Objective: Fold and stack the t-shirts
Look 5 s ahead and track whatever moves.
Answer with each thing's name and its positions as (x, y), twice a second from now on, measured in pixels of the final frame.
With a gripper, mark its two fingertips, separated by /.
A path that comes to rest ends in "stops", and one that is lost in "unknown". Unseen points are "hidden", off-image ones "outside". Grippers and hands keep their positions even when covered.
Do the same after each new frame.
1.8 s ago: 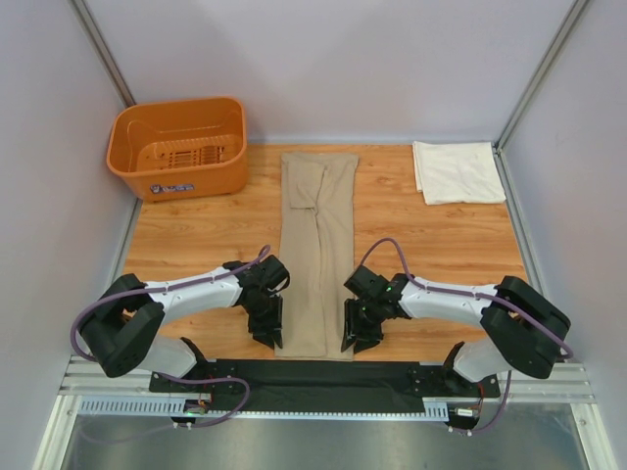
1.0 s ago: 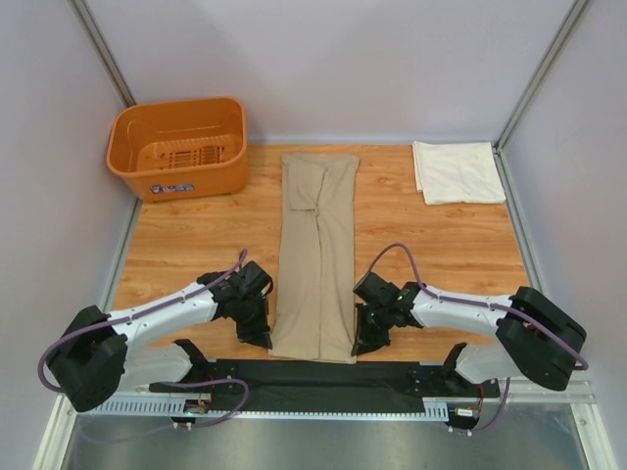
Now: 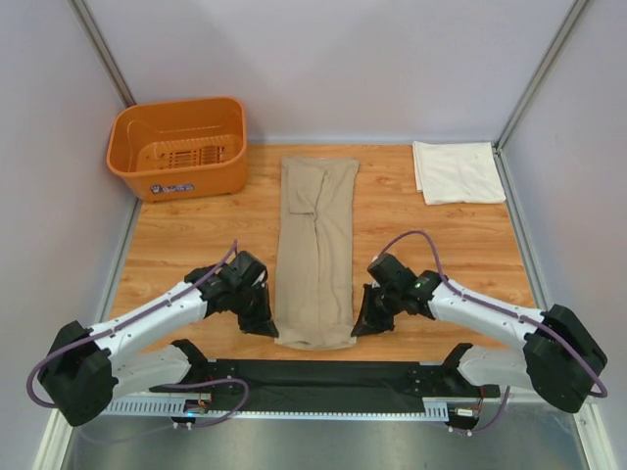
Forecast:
tan t-shirt: (316, 254) (317, 226) (317, 221) (317, 220) (317, 219) (317, 219) (318, 220) (318, 226) (317, 243) (316, 248) (321, 252)
robot's left gripper: (277, 334)/(277, 334) (286, 244)/(286, 244) (283, 226)/(283, 226) (284, 223)/(284, 223) (280, 217)/(287, 213) (279, 224)/(285, 221) (293, 257)/(298, 256) (292, 284)/(297, 283) (284, 299)/(295, 298) (293, 250)/(293, 250) (293, 251)/(293, 251)
robot's right gripper: (353, 334)/(353, 334) (350, 251)/(350, 251) (352, 229)/(352, 229) (352, 224)/(352, 224) (351, 210)/(357, 214) (341, 231)/(349, 233) (338, 264)/(340, 265) (345, 280)/(346, 281) (361, 297)/(368, 300) (336, 242)/(336, 243) (347, 248)/(347, 248)

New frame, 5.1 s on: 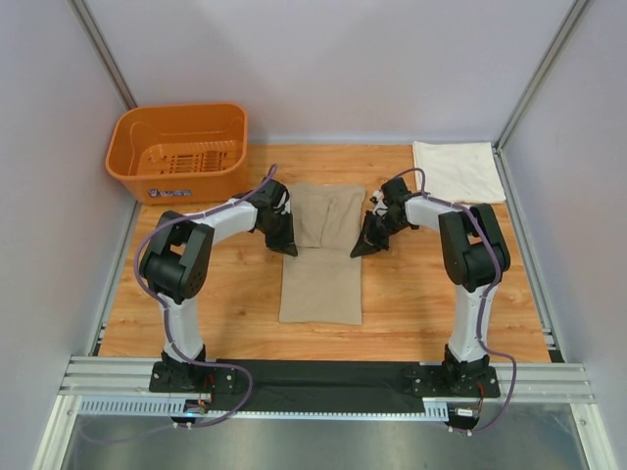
tan t-shirt: (323, 254) (323, 257) (323, 258) (323, 258) (323, 258) (323, 258) (323, 258) (324, 259) (324, 264) stops
robot's left gripper: (295, 254)/(296, 254) (273, 250)/(285, 250) (270, 329)/(282, 324) (273, 329)/(285, 322) (279, 328)/(289, 321) (281, 327)/(289, 320) (282, 325)/(287, 321) (281, 320)/(281, 320) (281, 326)/(281, 326) (279, 333)/(279, 333) (281, 334)/(281, 334)
robot's right gripper: (353, 255)/(353, 255) (367, 254)/(382, 259) (362, 322)/(374, 330) (353, 322)/(365, 329) (352, 318)/(364, 325) (351, 319)/(363, 325) (352, 321)/(358, 324) (356, 323)/(356, 323) (362, 330)/(362, 330) (362, 335)/(373, 340) (349, 347)/(359, 352)

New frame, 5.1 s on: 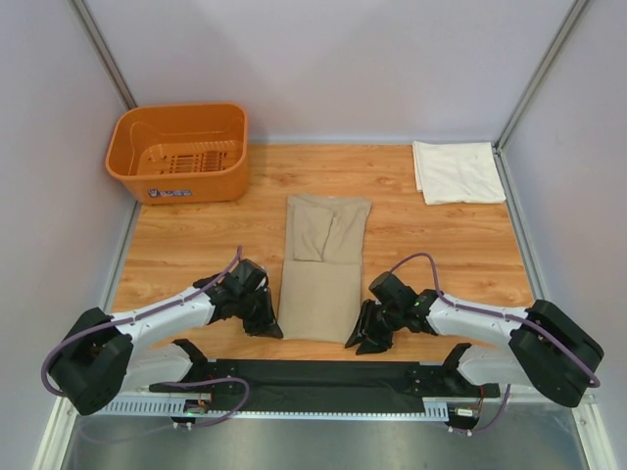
tan t-shirt: (323, 268) (323, 268) (323, 268) (323, 269) (325, 274) (322, 282) (321, 271) (323, 259) (319, 249) (313, 243) (310, 239)
robot's left gripper: (282, 335)/(282, 335) (283, 336)/(283, 336) (283, 337)/(283, 337) (283, 337)/(283, 337) (283, 337)/(283, 337) (277, 348)/(277, 348) (282, 283)/(282, 283) (289, 230)/(289, 230) (282, 213)/(282, 213) (263, 196)/(276, 192) (290, 231)/(290, 231)
robot's right gripper: (347, 347)/(356, 352) (349, 340)/(359, 349) (352, 335)/(361, 344) (356, 338)/(359, 340) (359, 340)/(359, 340) (367, 360)/(367, 360) (368, 291)/(368, 291) (362, 239)/(362, 239) (354, 203)/(361, 208) (353, 200)/(362, 204) (321, 218)/(321, 218)

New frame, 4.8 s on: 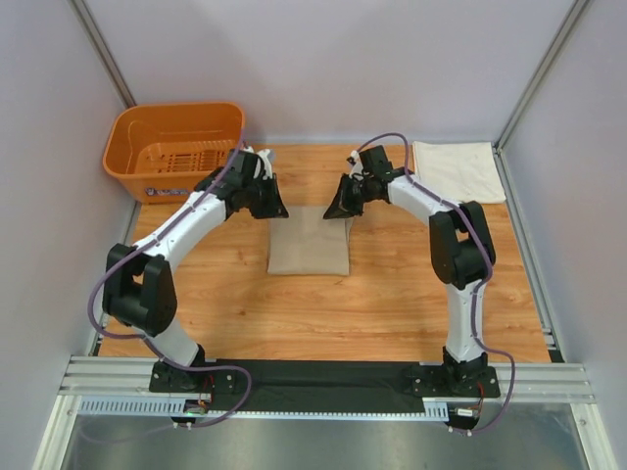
tan t-shirt: (310, 240) (311, 237) (312, 237) (312, 237) (312, 237) (311, 237) (311, 235) (313, 233) (319, 237) (363, 222) (422, 193)
robot's left gripper: (288, 215)/(288, 215) (290, 236)/(290, 236) (289, 236)/(300, 236) (333, 251)/(347, 267) (340, 264)/(346, 282) (347, 266)/(347, 266) (343, 239)/(343, 239) (340, 237)/(340, 237) (340, 237)/(341, 237) (303, 244)/(317, 255) (287, 268)/(301, 276)
robot's right gripper: (326, 217)/(326, 217) (320, 214)/(320, 214) (344, 197)/(347, 199) (386, 220)/(405, 228) (394, 259)/(416, 272) (385, 246)/(405, 262) (362, 209)/(377, 229) (335, 218)/(349, 234) (337, 220)/(338, 221) (373, 202)/(374, 202) (428, 161)/(428, 161)

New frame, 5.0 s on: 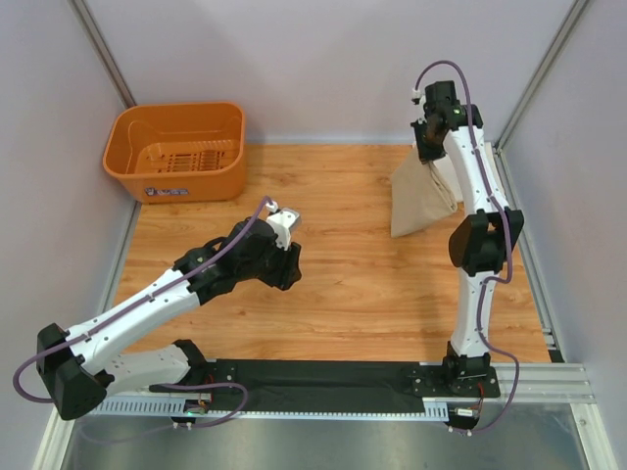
tan t-shirt: (422, 194) (429, 178) (436, 168) (440, 164) (448, 160) (442, 158) (444, 158) (442, 164) (444, 170) (455, 168) (458, 171)
robot's left gripper: (287, 268)/(301, 276) (290, 276)/(303, 284) (294, 279)/(307, 287) (297, 281)/(310, 288) (300, 280)/(312, 287) (301, 280)/(314, 287) (301, 281)/(314, 287) (301, 280)/(314, 286) (299, 279)/(312, 285) (301, 279)/(314, 285) (304, 280)/(317, 285)
robot's right gripper: (426, 162)/(427, 162) (440, 143)/(441, 143) (449, 133)/(449, 133) (457, 135)/(457, 135) (463, 122)/(463, 122) (454, 126)/(454, 126) (451, 127)/(451, 127) (446, 135)/(446, 135) (452, 139)/(452, 139) (470, 136)/(471, 136) (475, 146)/(476, 146)

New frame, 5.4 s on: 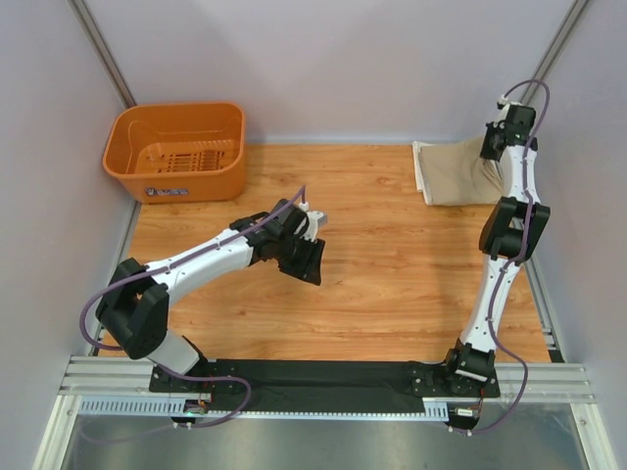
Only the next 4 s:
robot's left gripper: (307, 278)/(320, 283) (309, 276)/(322, 280) (300, 280)/(313, 283) (290, 292)/(303, 294) (289, 293)/(302, 295) (289, 290)/(302, 293) (274, 297)/(287, 301) (263, 314)/(277, 315) (276, 325)/(285, 320)
robot's right gripper: (486, 155)/(486, 155) (480, 153)/(502, 157) (477, 143)/(512, 149) (432, 160)/(432, 160) (421, 169)/(421, 169) (431, 163)/(431, 163) (418, 192)/(418, 192) (388, 231)/(411, 239) (380, 293)/(393, 310)

